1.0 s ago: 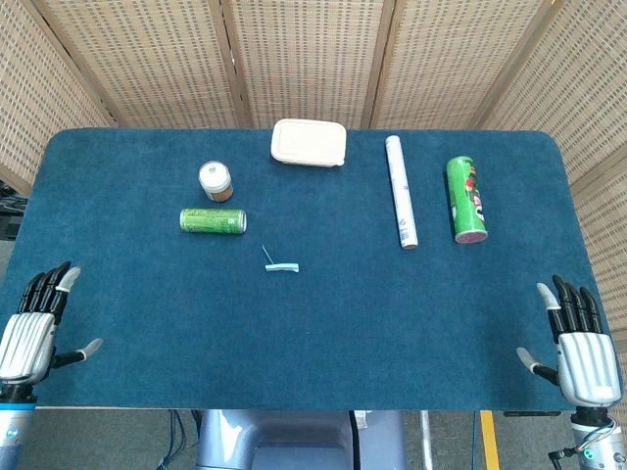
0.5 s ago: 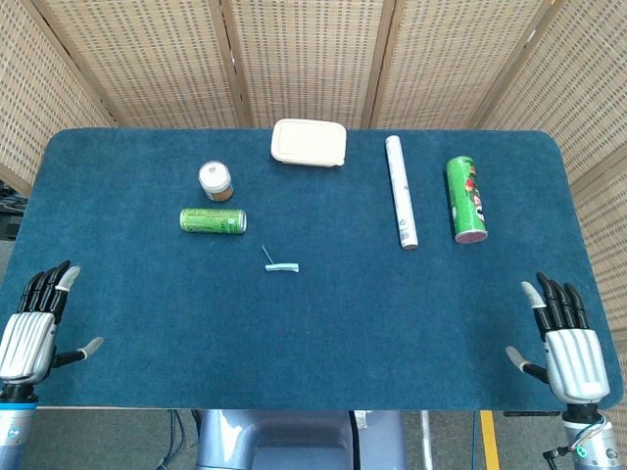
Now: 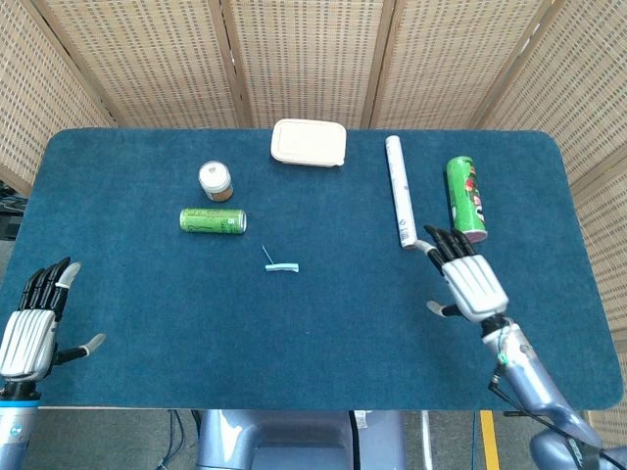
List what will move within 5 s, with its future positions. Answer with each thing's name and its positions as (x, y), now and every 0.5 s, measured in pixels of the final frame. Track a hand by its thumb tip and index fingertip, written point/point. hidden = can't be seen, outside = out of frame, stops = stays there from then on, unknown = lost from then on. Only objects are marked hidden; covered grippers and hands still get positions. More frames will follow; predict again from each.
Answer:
light blue sticky note pad: (282, 267) (282, 267) (282, 267) (282, 267) (282, 267) (282, 267) (278, 270) (280, 273) (285, 279) (283, 283) (281, 287)
thin light blue paper strip: (267, 256) (267, 256) (267, 256) (267, 256) (267, 256) (267, 256) (264, 260) (265, 262) (269, 269) (267, 273) (265, 276)
left robot hand: (104, 336)/(79, 263) (101, 330)/(75, 258) (102, 327)/(76, 256) (107, 326)/(83, 255) (109, 327)/(86, 256) (105, 324)/(81, 253) (109, 321)/(86, 249) (138, 302)/(128, 237) (210, 279)/(224, 251) (238, 280)/(259, 241) (255, 285)/(277, 244)
right robot hand: (428, 304)/(415, 243) (342, 267)/(336, 238) (314, 268)/(311, 247) (300, 271)/(297, 254) (296, 274)/(292, 258) (291, 274)/(288, 262) (288, 273)/(286, 264) (291, 275)/(289, 266) (296, 281)/(292, 271) (295, 285)/(291, 275) (293, 289)/(289, 279)

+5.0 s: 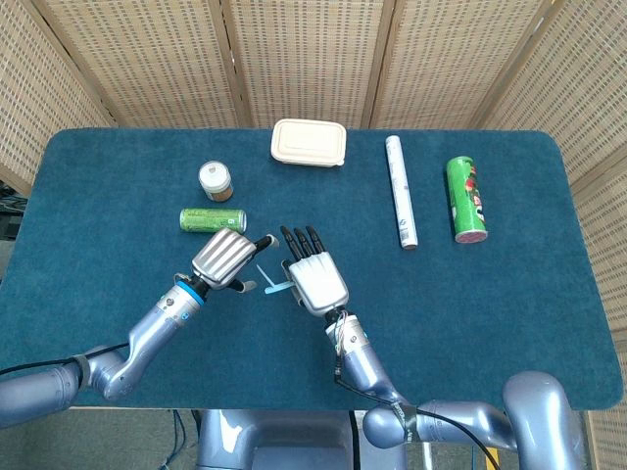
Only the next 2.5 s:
light blue sticky note pad: (281, 287) (286, 284) (290, 281) (292, 279) (300, 277) (323, 273)
thin light blue paper strip: (265, 276) (270, 274) (273, 271) (273, 271) (266, 267) (217, 256)
left robot hand: (255, 285)/(277, 244) (263, 284)/(275, 261) (266, 277)/(273, 262) (268, 272)/(272, 264) (258, 268)/(261, 262) (206, 260)/(209, 254)
right robot hand: (293, 289)/(289, 279) (297, 286)/(293, 277) (302, 283)/(298, 273) (303, 282)/(299, 272) (312, 280)/(308, 270) (333, 276)/(330, 266)

